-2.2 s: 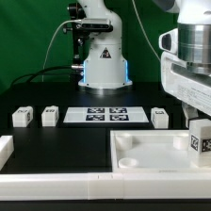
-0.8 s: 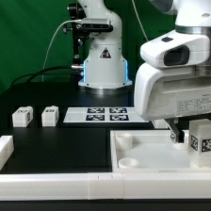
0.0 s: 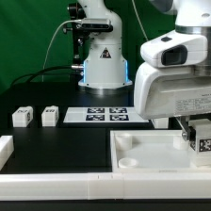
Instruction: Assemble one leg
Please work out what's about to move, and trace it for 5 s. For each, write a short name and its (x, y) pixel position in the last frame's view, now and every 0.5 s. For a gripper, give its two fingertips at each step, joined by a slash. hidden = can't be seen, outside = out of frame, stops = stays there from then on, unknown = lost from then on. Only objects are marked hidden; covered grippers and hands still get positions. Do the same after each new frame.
gripper: (194, 140)/outside (193, 138)/outside (197, 135)/outside (199, 135)/(209, 144) (193, 131)/outside (181, 135)/outside (179, 141)/outside (180, 144)/outside (191, 142)/(207, 139) (192, 140)/outside (197, 138)/outside

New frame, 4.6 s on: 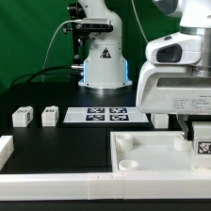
white table leg with tags: (204, 145) (205, 145) (204, 144) (203, 144) (203, 144) (203, 144) (203, 144) (201, 144) (202, 145) (185, 143) (184, 143)
white square tabletop: (165, 155) (165, 155) (165, 152) (163, 155) (163, 155) (163, 155) (163, 155) (163, 155) (163, 154) (147, 148) (148, 150)
gripper: (194, 140)/outside (199, 137)/outside (204, 136)/outside (199, 133)/outside (185, 134)/outside (179, 140)/outside (183, 142)/outside (191, 141)/(209, 139) (191, 139)/(209, 141) (176, 135)/(194, 142) (165, 132)/(200, 145)

